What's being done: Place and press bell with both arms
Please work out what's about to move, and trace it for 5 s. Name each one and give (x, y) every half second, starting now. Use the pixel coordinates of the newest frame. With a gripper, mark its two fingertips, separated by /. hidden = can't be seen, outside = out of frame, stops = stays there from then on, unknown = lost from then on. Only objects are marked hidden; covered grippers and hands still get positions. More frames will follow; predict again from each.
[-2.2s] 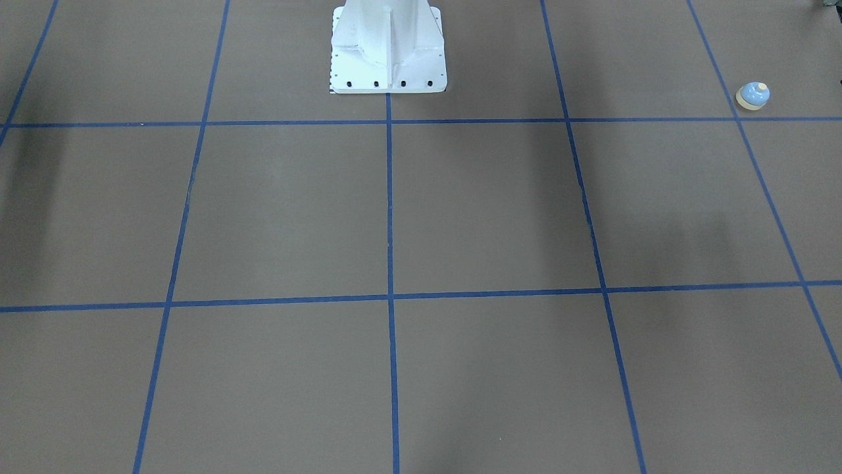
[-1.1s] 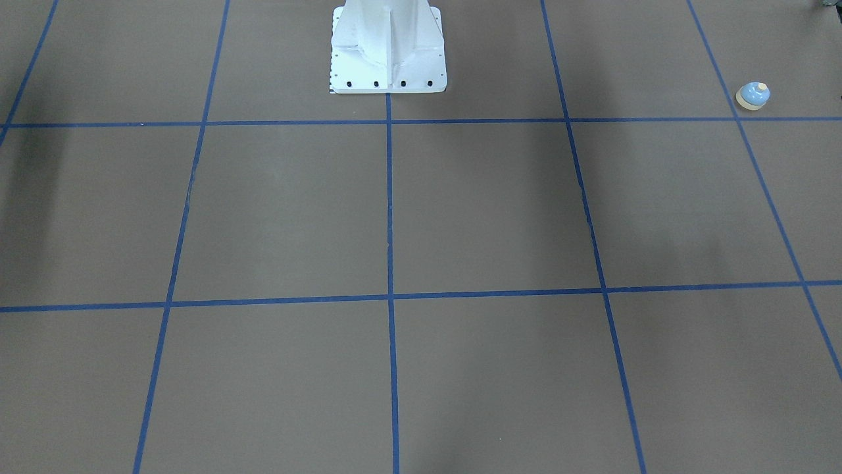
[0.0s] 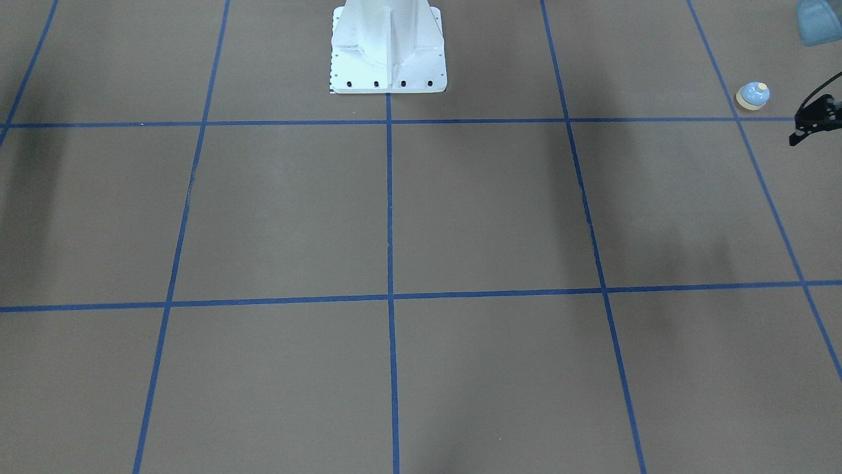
robot's left gripper: (841, 154)/(793, 143) (794, 137)/(753, 128) (785, 108)/(746, 99) (781, 99)/(743, 92) (775, 97)/(738, 88) (773, 95)/(736, 87) (771, 96)/(735, 87) (770, 97)/(734, 88) (767, 97)/(736, 89) stops

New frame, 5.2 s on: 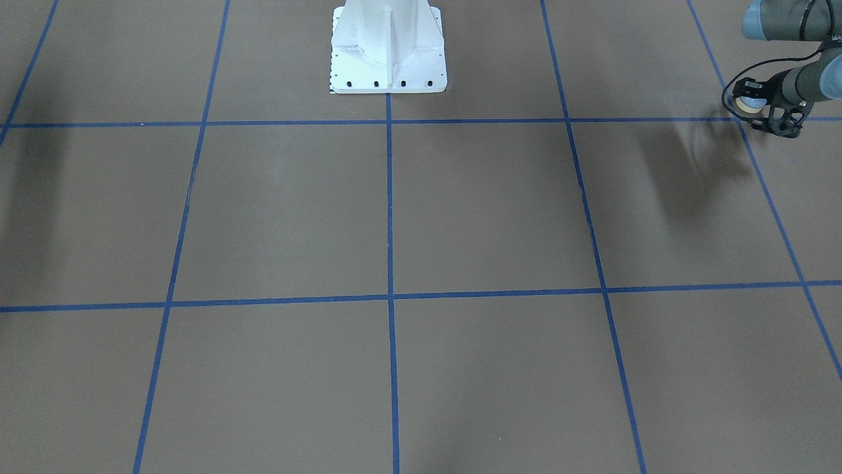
small blue bell: (750, 100) (732, 102) (714, 104) (672, 117) (576, 153) (484, 192) (417, 237) hidden hidden hidden hidden
robot's left gripper: (761, 101)/(735, 93) (752, 100)/(726, 91) (729, 99)/(702, 89) (679, 128)/(648, 120) (604, 154)/(570, 148) (499, 187)/(464, 186) (426, 231)/(392, 233) (411, 240)/(378, 242) (408, 238)/(374, 240) (414, 242)/(368, 244) (469, 275)/(417, 275)

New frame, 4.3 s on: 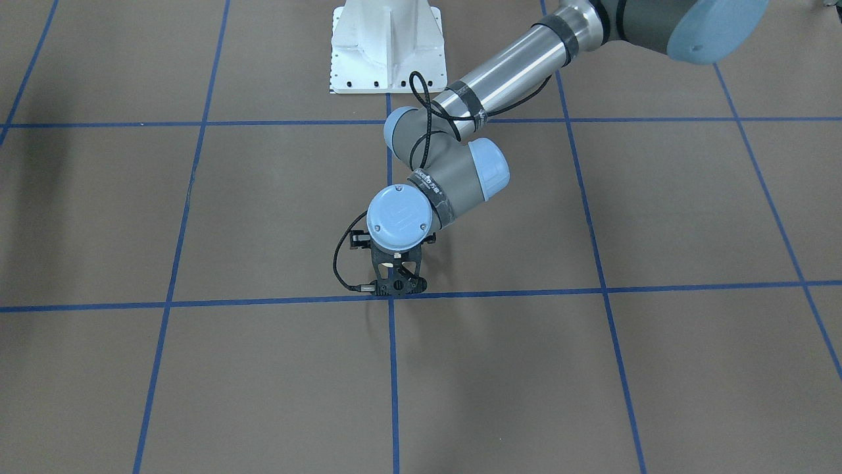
robot's left gripper: (412, 238)/(367, 240) (441, 262)/(391, 263) (523, 288)/(470, 285) (654, 262)/(596, 250) (816, 217)/(754, 199) outside/(839, 158) outside stops
robot's right gripper: outside outside outside (78, 245)/(17, 271) (186, 236)/(130, 258) (306, 218)/(250, 234) (401, 218)/(346, 228) (421, 235)/(398, 238) (397, 241)/(397, 241) stops

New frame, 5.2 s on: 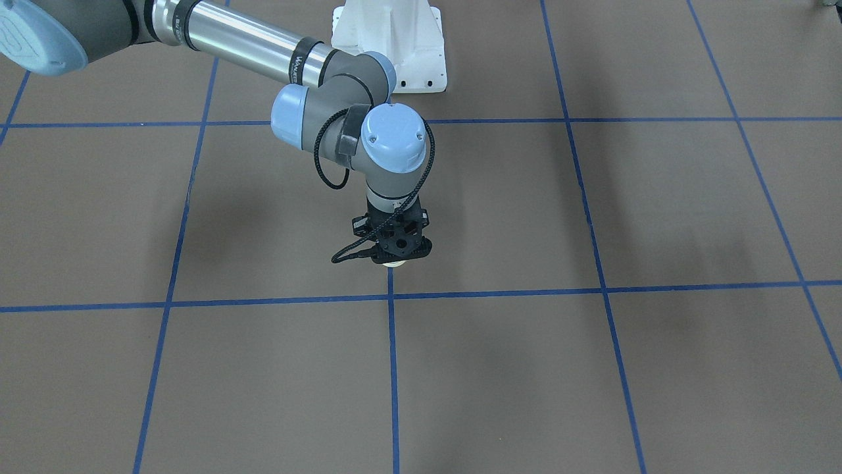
robot's right gripper: (392, 241)/(392, 241) (392, 241)/(392, 241) (398, 242)/(398, 242) (387, 264)/(360, 267) (259, 303)/(198, 314) (18, 309)/outside outside outside outside outside outside

